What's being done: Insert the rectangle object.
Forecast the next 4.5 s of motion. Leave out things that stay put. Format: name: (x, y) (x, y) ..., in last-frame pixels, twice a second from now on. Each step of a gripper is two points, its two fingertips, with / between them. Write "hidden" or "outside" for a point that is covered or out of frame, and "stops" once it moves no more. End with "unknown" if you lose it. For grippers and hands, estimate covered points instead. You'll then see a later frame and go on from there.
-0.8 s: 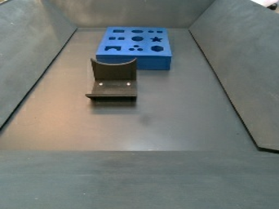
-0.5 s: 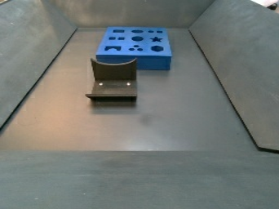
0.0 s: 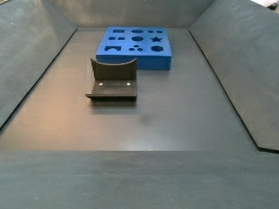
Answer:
light blue rectangular block: hidden (143, 1) (136, 3) (129, 6) (125, 6) (122, 8) (121, 11) (119, 15) (118, 20) (119, 28)
robot gripper: outside outside outside (120, 1)/(135, 1) (117, 1)/(132, 1) (115, 3)/(130, 3) (113, 7)/(128, 8) (111, 12)/(126, 12) (111, 17)/(125, 17) (112, 26)/(126, 27)

